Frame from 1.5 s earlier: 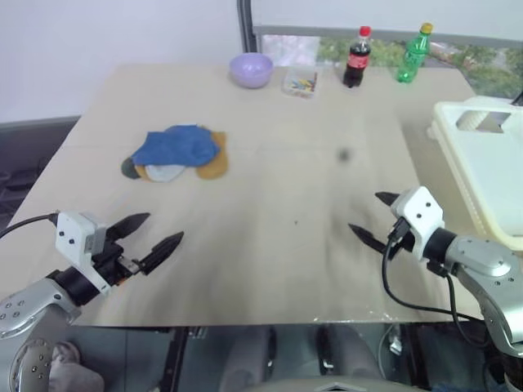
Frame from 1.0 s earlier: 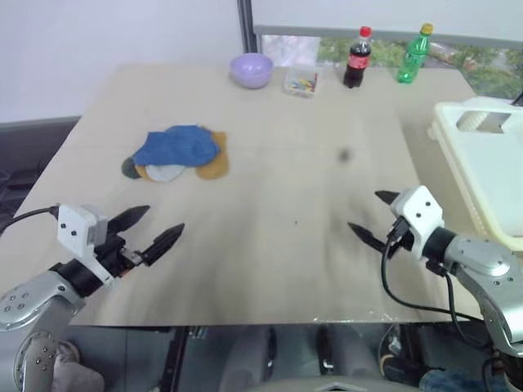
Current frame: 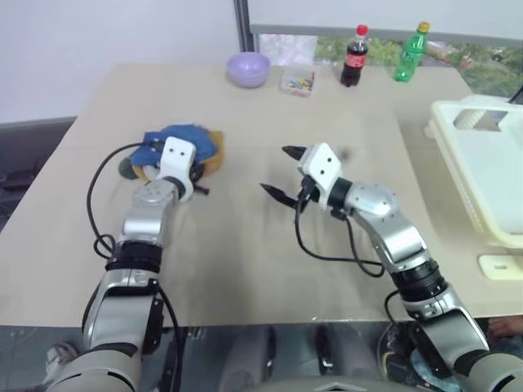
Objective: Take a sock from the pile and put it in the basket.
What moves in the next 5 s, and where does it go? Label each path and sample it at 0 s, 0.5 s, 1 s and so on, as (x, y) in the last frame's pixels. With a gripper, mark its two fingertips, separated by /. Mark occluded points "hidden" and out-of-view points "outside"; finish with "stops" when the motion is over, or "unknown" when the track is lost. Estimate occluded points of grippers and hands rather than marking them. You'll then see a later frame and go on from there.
blue sock: (175, 149) (175, 149) (175, 149) (175, 149) (175, 149) (175, 149) (174, 149) (200, 163) (268, 194) (295, 202) (296, 204)
left gripper: (175, 155)/(203, 163) (175, 153)/(200, 161) (175, 151)/(198, 160) (176, 151)/(197, 159) (172, 155)/(199, 163) (172, 153)/(200, 162) (179, 150)/(194, 155) (211, 163)/(216, 165) (279, 197)/(282, 199) (287, 196)/(289, 198) (269, 197)/(270, 200)
right gripper: (281, 148)/(260, 184) (280, 147)/(258, 183) (280, 146)/(257, 181) (280, 145)/(257, 180) (282, 145)/(258, 180) (281, 144)/(258, 179) (282, 143)/(258, 178) (292, 147)/(269, 181) (317, 157)/(295, 190) (334, 183)/(316, 212) (328, 202)/(320, 213)

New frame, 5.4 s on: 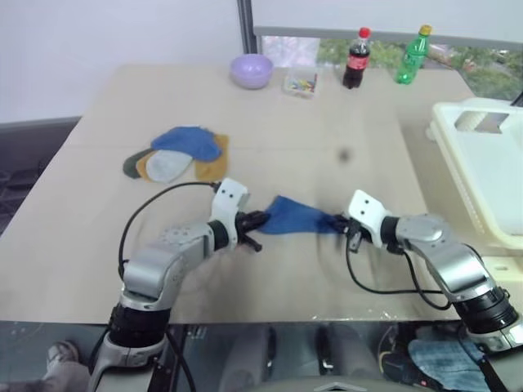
blue sock: (299, 217) (299, 229) (304, 228) (308, 226) (310, 225) (311, 225) (311, 225) (319, 229) (332, 236) (335, 237) (294, 234)
left gripper: (269, 213)/(270, 216) (267, 225)/(269, 228) (282, 213)/(289, 221) (297, 202)/(310, 214) (294, 195)/(309, 209) (309, 194)/(323, 207) (324, 194)/(337, 205) (333, 202)/(346, 214) (311, 212)/(324, 228) (295, 220)/(301, 229) (255, 225)/(257, 227)
right gripper: (333, 217)/(329, 221) (330, 217)/(324, 241) (349, 209)/(337, 238) (368, 202)/(349, 235) (371, 201)/(350, 234) (378, 200)/(357, 233) (386, 200)/(363, 232) (389, 200)/(366, 232) (384, 201)/(362, 233) (367, 216)/(356, 232) (322, 222)/(318, 228)

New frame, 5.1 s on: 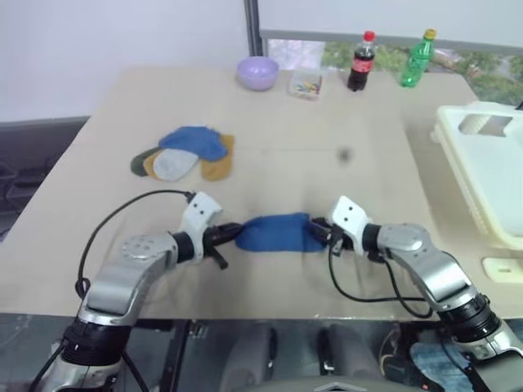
blue sock: (188, 142) (188, 142) (188, 142) (191, 142) (193, 142) (193, 142) (193, 142) (191, 140) (208, 141) (286, 167) (304, 173)
left gripper: (242, 225)/(244, 228) (186, 163)/(210, 169) (200, 150)/(221, 161) (203, 149)/(225, 157) (214, 139)/(240, 144) (211, 142)/(234, 148) (210, 145)/(231, 150) (216, 146)/(222, 149) (230, 145)/(235, 147) (303, 166)/(306, 168) (293, 153)/(295, 156)
right gripper: (310, 220)/(306, 227) (324, 172)/(310, 195) (321, 154)/(300, 189) (320, 155)/(299, 190) (319, 155)/(297, 191) (320, 156)/(299, 191) (320, 158)/(299, 191) (320, 158)/(299, 191) (323, 158)/(301, 192) (341, 161)/(319, 191) (346, 173)/(328, 190)

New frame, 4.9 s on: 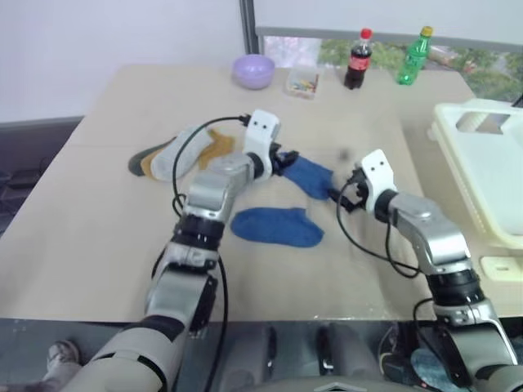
blue sock: (279, 226) (279, 226) (279, 226) (279, 226) (279, 226) (279, 226) (294, 225) (305, 225) (313, 231) (315, 232) (347, 197)
blue sock: (304, 174) (303, 171) (290, 191) (285, 219) (286, 226) (286, 226) (297, 223) (307, 223) (315, 229) (316, 230) (348, 196)
left gripper: (296, 153)/(298, 155) (281, 156)/(283, 159) (256, 185)/(258, 188) (246, 219)/(249, 221) (225, 227)/(242, 236) (229, 224)/(246, 238) (271, 221)/(287, 238) (290, 214)/(305, 236) (307, 223)/(317, 250) (297, 222)/(304, 251) (290, 207)/(299, 235)
right gripper: (348, 173)/(328, 192) (336, 174)/(328, 184) (321, 191)/(318, 196) (318, 213)/(315, 217) (325, 217)/(324, 222) (311, 224)/(309, 229) (303, 229)/(301, 233) (308, 232)/(306, 237) (327, 227)/(324, 244) (323, 209)/(306, 233) (348, 188)/(335, 204)

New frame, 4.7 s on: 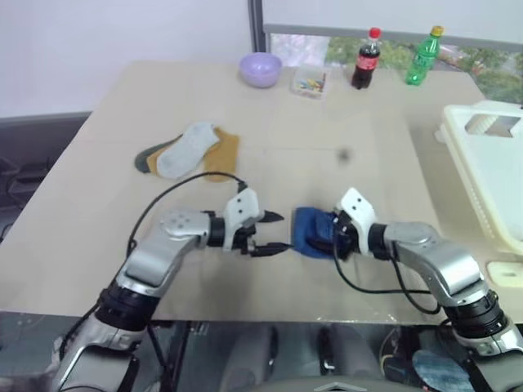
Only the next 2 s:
blue sock: (317, 234) (367, 172) (424, 128) (493, 147) (492, 149)
blue sock: (319, 233) (368, 172) (424, 128) (493, 147) (492, 149)
left gripper: (285, 218)/(293, 247) (292, 199)/(303, 228) (303, 172)/(318, 201) (319, 128)/(339, 155) (306, 136)/(325, 160)
right gripper: (323, 219)/(306, 240) (365, 167)/(355, 179) (416, 128)/(413, 134) (493, 142)/(485, 149) (508, 147)/(484, 149)

